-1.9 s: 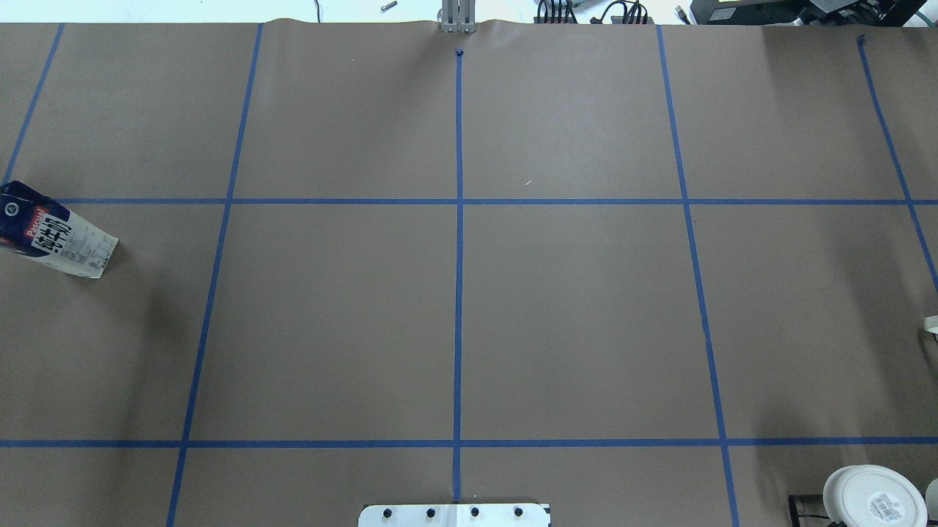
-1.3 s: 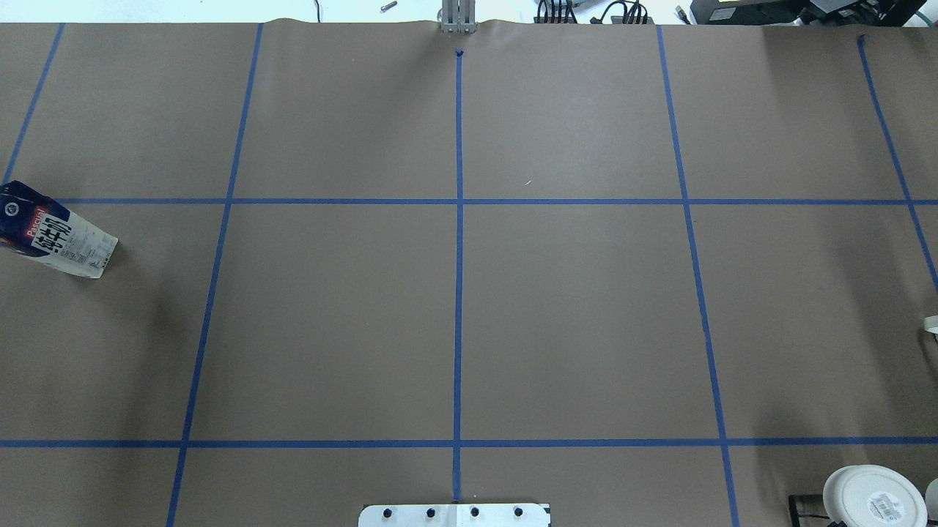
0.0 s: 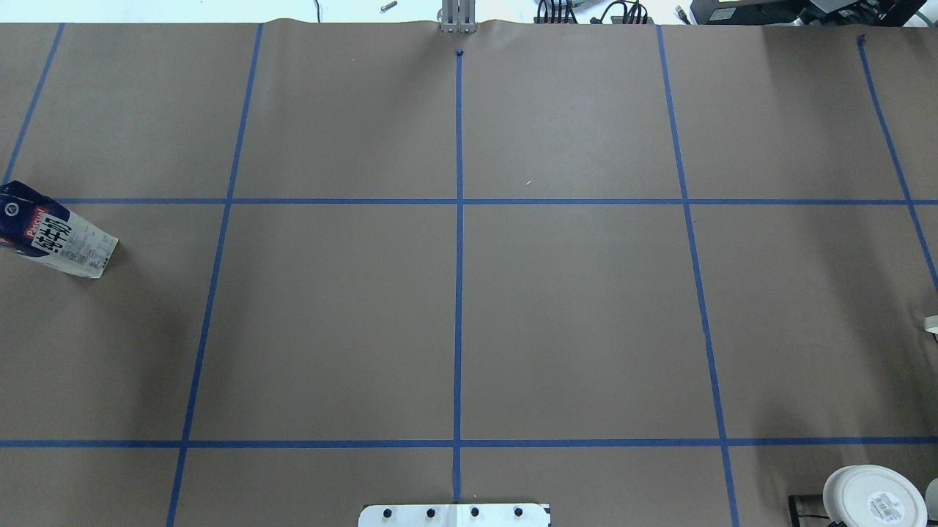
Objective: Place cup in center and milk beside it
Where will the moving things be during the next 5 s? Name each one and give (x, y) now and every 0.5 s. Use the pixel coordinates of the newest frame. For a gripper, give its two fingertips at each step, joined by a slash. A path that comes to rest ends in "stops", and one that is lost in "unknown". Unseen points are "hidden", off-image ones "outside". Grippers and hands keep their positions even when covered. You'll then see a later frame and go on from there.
white mug: (932, 325) (932, 325) (932, 325) (932, 325) (932, 325) (932, 321) (918, 262) (820, 226) (689, 202) (574, 211) (491, 259)
robot's right gripper: outside outside outside outside outside outside outside (855, 169)/(857, 169) (678, 145)/(680, 145) (531, 198)/(533, 199) (453, 248)/(455, 249)

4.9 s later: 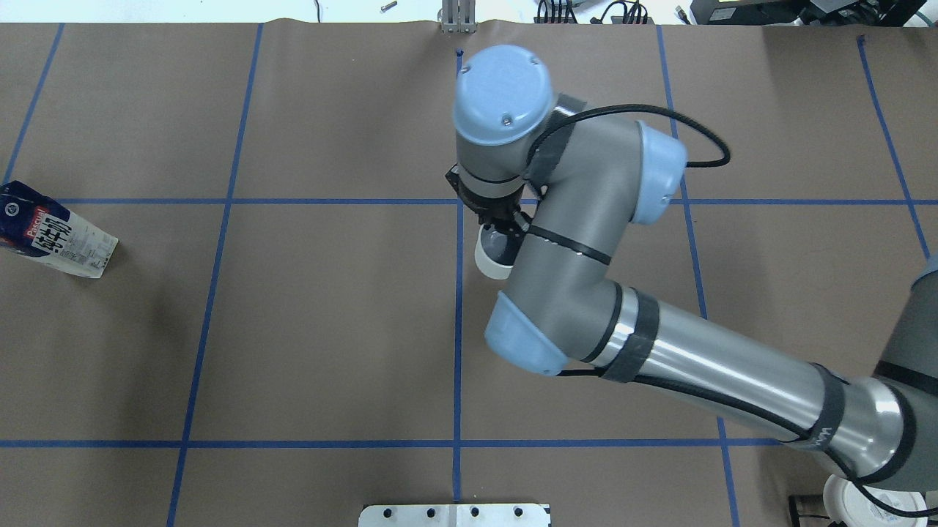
white mug: (503, 247) (463, 290) (457, 296) stops
robot's left gripper: outside outside outside outside outside outside outside/(22, 192) (4, 203)/(56, 216) (16, 217)/(49, 228) (21, 212)/(52, 224) (18, 196)/(44, 204)
robot's right gripper: (465, 235)/(467, 237) (442, 272)/(445, 275) (435, 245)/(450, 258) (502, 139)/(561, 167) (686, 95)/(753, 100) (891, 110)/outside outside outside stops

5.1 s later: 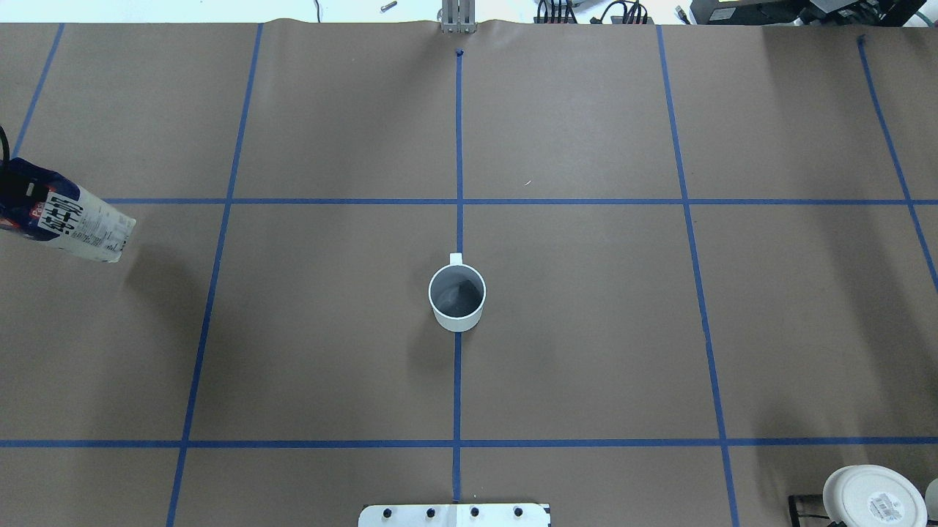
blue and white milk carton: (63, 214) (117, 184) (238, 206) (349, 260) (378, 281) (383, 286) stops
robot's left gripper: (21, 188)/(47, 194) (85, 161)/(112, 161) (210, 170)/(243, 169) (330, 235)/(364, 235) (361, 260)/(394, 260) (366, 258)/(403, 259) (340, 231)/(404, 239) (227, 154)/(293, 174) outside/(41, 123) outside outside

